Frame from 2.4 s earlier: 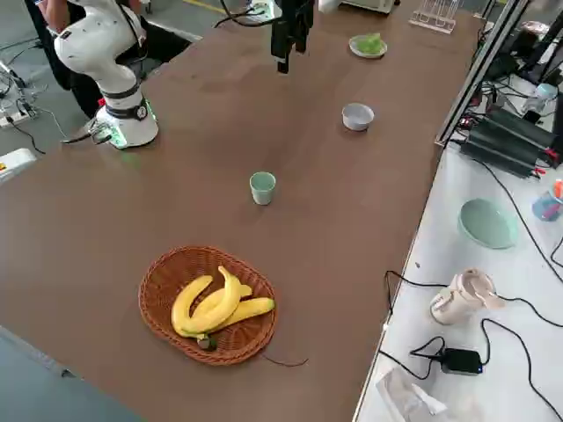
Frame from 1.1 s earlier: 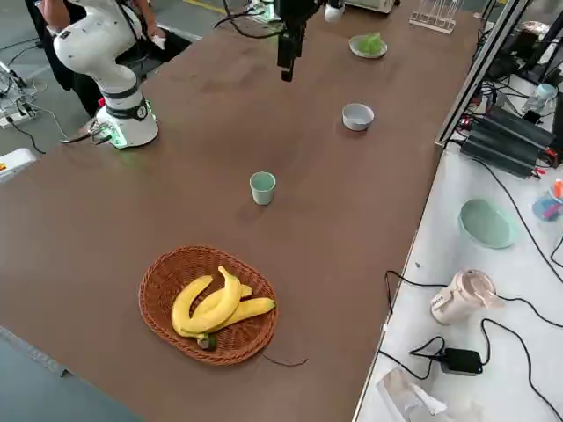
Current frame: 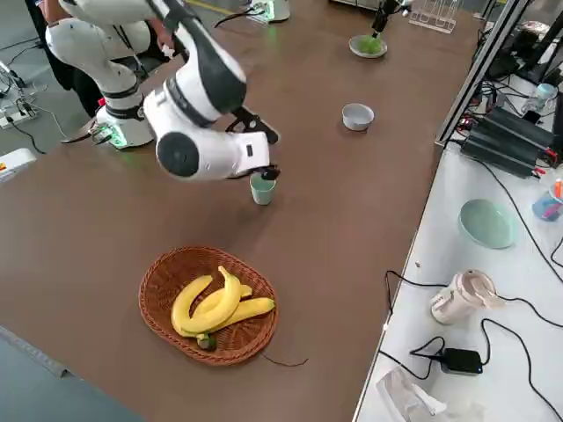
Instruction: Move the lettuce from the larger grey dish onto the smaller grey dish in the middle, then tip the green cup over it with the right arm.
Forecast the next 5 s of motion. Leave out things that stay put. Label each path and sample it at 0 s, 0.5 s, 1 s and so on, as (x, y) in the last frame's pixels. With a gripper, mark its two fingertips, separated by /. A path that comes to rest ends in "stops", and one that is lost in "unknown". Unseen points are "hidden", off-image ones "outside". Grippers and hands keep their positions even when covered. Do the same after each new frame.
green lettuce leaf: (370, 44) (370, 45) (373, 44) (378, 35) (377, 43) (372, 67) (369, 87) (368, 97) (368, 107) stops
robot's left gripper: (375, 35)/(374, 27) (373, 43)/(372, 36) (373, 42)/(373, 41) (380, 24)/(379, 23) (377, 36)/(376, 35) (364, 65)/(364, 65) (363, 85)/(362, 85) (366, 99)/(365, 99) (368, 99)/(366, 98) (371, 98)/(364, 96) (387, 65)/(373, 62)
robot's right gripper: (274, 167)/(248, 146) (263, 187)/(237, 170) (265, 201)/(240, 187) (266, 210)/(242, 198) (271, 211)/(248, 198) (274, 210)/(251, 197) (274, 207)/(250, 196) (272, 206)/(249, 194) (271, 203)/(248, 191) (276, 199)/(253, 187) (276, 194)/(260, 186)

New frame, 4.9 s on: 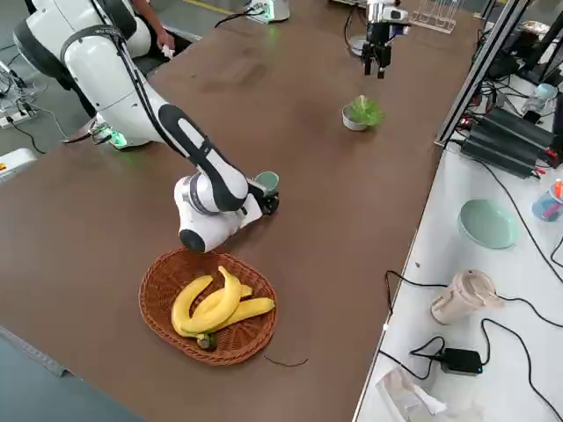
green cup: (266, 187) (273, 184) (300, 170) (320, 153) (336, 137) (345, 122) (355, 107) (355, 101) stops
robot's left gripper: (381, 77)/(368, 74) (408, 34)/(393, 30) outside outside outside outside outside outside stops
robot's right gripper: (276, 194)/(260, 186) (282, 193)/(266, 183) (305, 182)/(289, 171) (325, 167)/(309, 156) (340, 152)/(326, 139) (352, 133)/(340, 120) (353, 119)/(343, 106) (355, 109)/(346, 95) (353, 104)/(346, 89) (352, 110)/(348, 94) (349, 107)/(348, 90)

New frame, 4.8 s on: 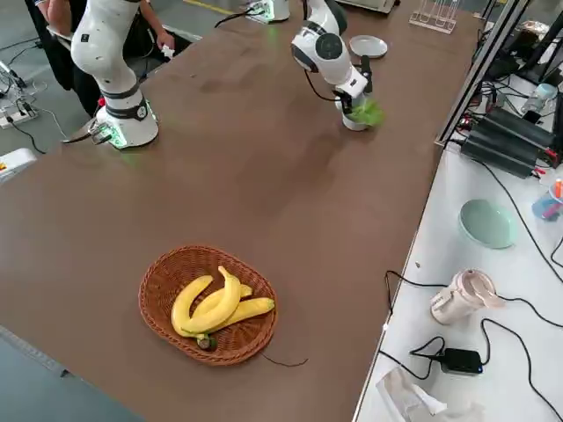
robot's right gripper: (349, 109)/(347, 93) (349, 105)/(350, 89) (349, 108)/(350, 91) (346, 109)/(349, 92) (347, 105)/(351, 88) (347, 104)/(353, 88) (348, 104)/(353, 87) (347, 103)/(353, 87) (347, 102)/(354, 86) stops

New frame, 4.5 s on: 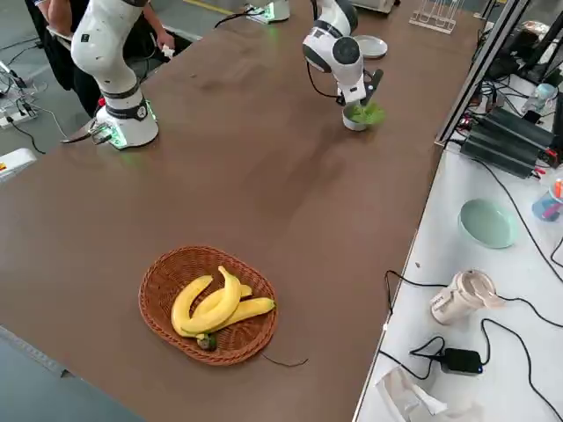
green cup: (355, 95) (354, 94) (354, 93) (355, 91) (356, 90) (357, 101) (358, 115) (335, 137) (296, 164) (281, 174) (265, 184)
robot's right gripper: (346, 101)/(354, 85) (344, 99)/(354, 84) (343, 96)/(354, 83) (343, 95)/(356, 83) (345, 93)/(360, 82) (345, 93)/(359, 82) (341, 126)/(344, 109) (339, 150)/(327, 135) (301, 174)/(284, 164) (283, 183)/(265, 175) (268, 196)/(251, 188)

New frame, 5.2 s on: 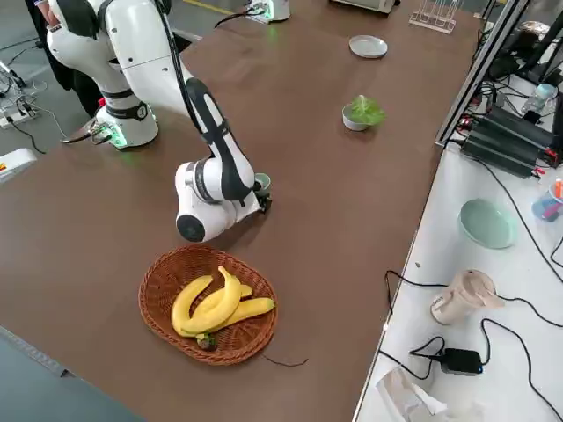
robot's right gripper: (268, 196)/(250, 188) (269, 200)/(245, 188) (261, 210)/(237, 198) (263, 212)/(239, 195) (281, 205)/(266, 178) (311, 180)/(314, 149) (316, 140)/(329, 113) (317, 105)/(332, 79) (315, 92)/(329, 69) (303, 94)/(316, 73) (300, 92)/(313, 72)

